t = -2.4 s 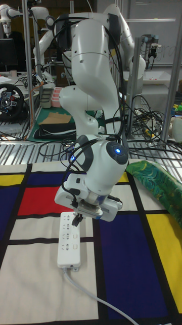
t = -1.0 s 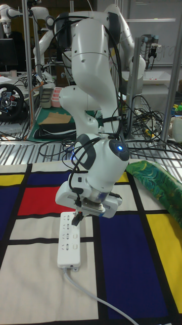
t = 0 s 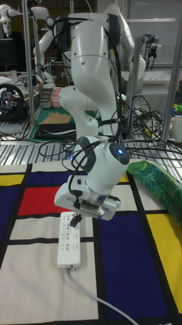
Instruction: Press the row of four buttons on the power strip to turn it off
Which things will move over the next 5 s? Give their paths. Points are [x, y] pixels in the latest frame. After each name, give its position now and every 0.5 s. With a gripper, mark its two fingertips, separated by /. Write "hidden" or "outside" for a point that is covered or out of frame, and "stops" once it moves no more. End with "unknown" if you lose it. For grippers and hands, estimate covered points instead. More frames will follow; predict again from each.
robot gripper: [71, 226]/[74, 227] [71, 226]/[74, 227] [71, 226]/[74, 227] [72, 225]/[74, 227] [72, 225]/[75, 226] [72, 224]/[74, 225] [71, 223]/[74, 224] [71, 222]/[73, 223] [71, 220]/[74, 221] [72, 217]/[74, 219] [72, 214]/[75, 216]

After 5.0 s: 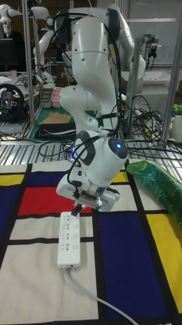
robot gripper: [72, 214]/[75, 216] [72, 215]/[75, 216] [72, 216]/[75, 217] [72, 216]/[75, 218] [72, 216]/[75, 218] [72, 216]/[75, 218] [72, 217]/[75, 218] [73, 217]/[75, 219] [72, 214]/[74, 216] [73, 211]/[76, 212] [75, 207]/[78, 208]

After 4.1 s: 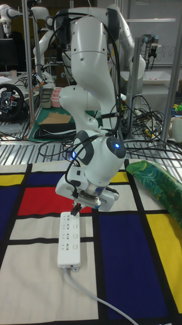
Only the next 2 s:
robot gripper: [72, 214]/[74, 215] [74, 210]/[76, 211] [76, 206]/[79, 207] [78, 203]/[81, 203] [77, 202]/[81, 202]

